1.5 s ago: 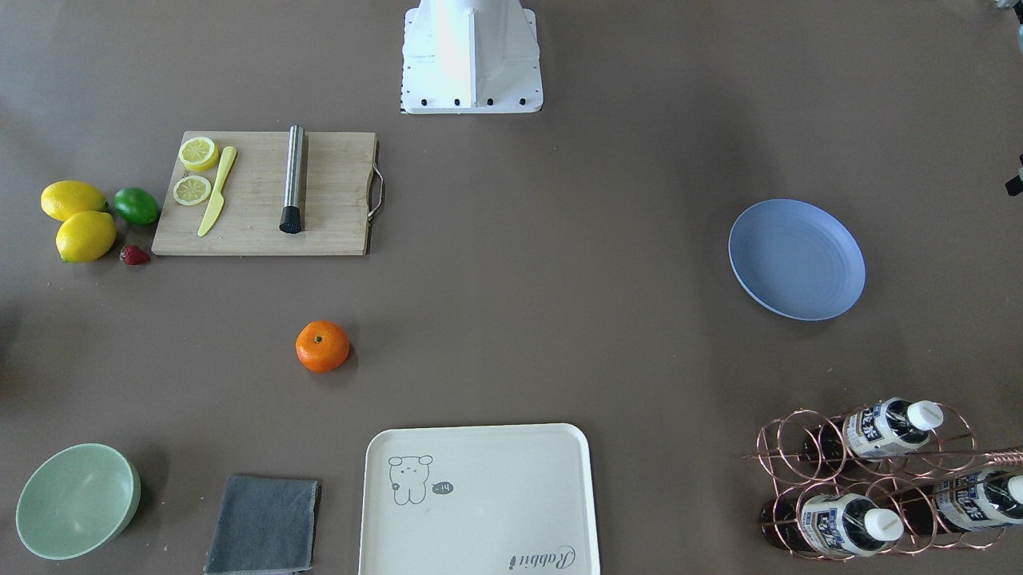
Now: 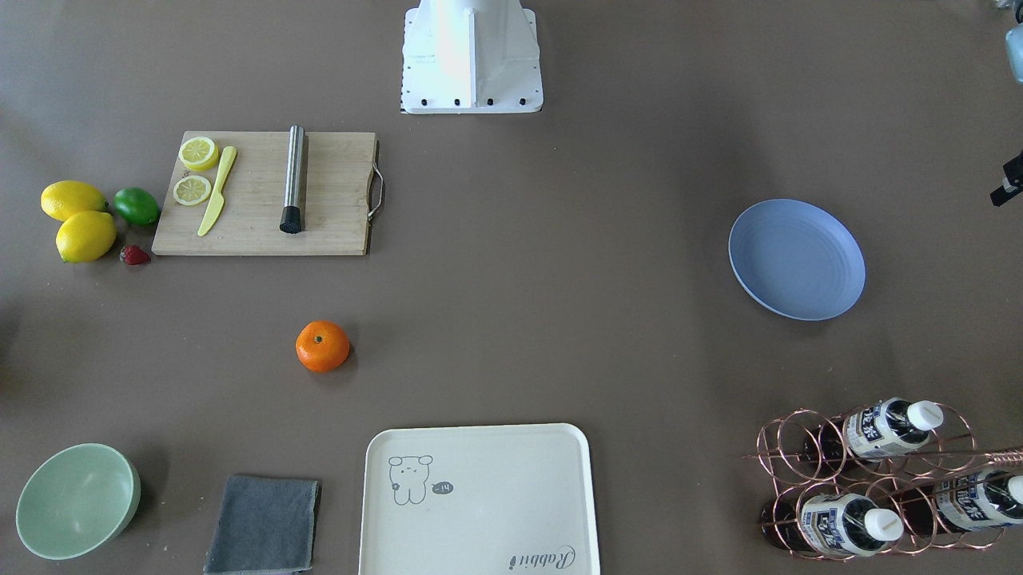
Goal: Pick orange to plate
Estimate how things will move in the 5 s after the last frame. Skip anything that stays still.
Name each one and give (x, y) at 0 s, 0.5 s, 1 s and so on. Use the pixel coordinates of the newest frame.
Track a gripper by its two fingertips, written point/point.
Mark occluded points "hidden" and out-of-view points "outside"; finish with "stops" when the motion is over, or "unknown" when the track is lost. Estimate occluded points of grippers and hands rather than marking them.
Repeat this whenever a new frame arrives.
blue plate: (796, 259) (796, 259) (796, 259) (796, 259) (796, 259) (796, 259) (796, 259) (796, 259) (796, 259) (765, 261) (715, 264)
robot's left gripper: outside/(996, 202) outside/(1003, 200) outside outside outside outside/(1008, 189) (1009, 223)/(958, 211) (930, 255)/(884, 244) (870, 268)/(835, 260) (842, 265)/(836, 263) (794, 263)/(792, 262)

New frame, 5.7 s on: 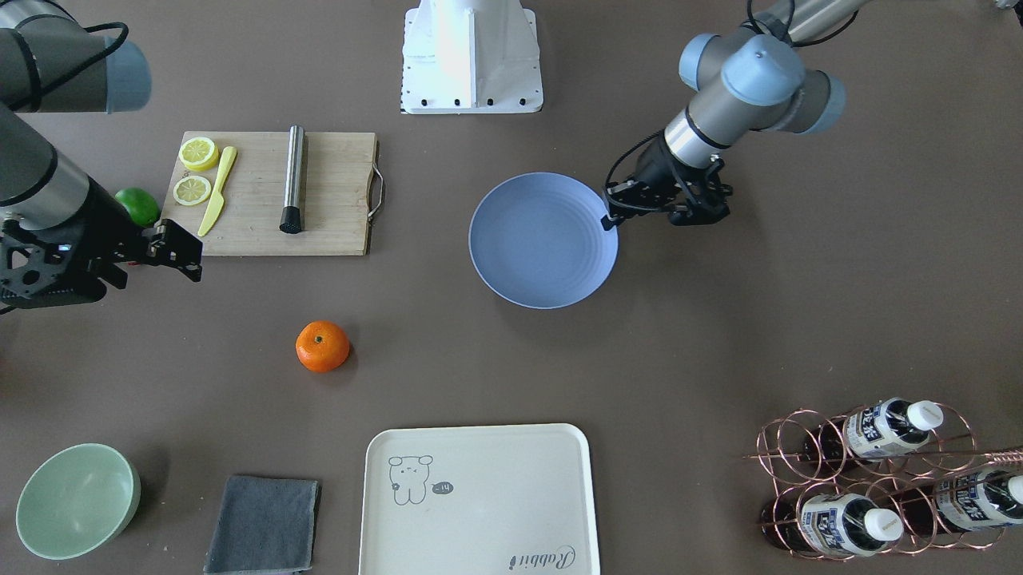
blue plate: (543, 240) (471, 224) (462, 223) stops
orange: (323, 345) (323, 345) (328, 342) (337, 338) (346, 334) (380, 296) (428, 243) (464, 203) stops
robot's left gripper: (605, 224)/(603, 224) (534, 208)/(532, 208) (523, 206)/(521, 206) (524, 206)/(518, 206) (547, 202)/(503, 203) (611, 222)/(565, 220) (706, 246)/(658, 240) (714, 247)/(665, 241) (727, 252)/(678, 246) (914, 260)/(856, 250) outside
robot's right gripper: (198, 275)/(129, 282) (298, 289)/(237, 295) (330, 316)/(270, 321) (351, 342)/(292, 347) (355, 343)/(308, 348) (429, 272)/(383, 276) (481, 210)/(439, 214) (487, 202)/(439, 207) (464, 215)/(409, 219) (266, 251)/(202, 262) outside

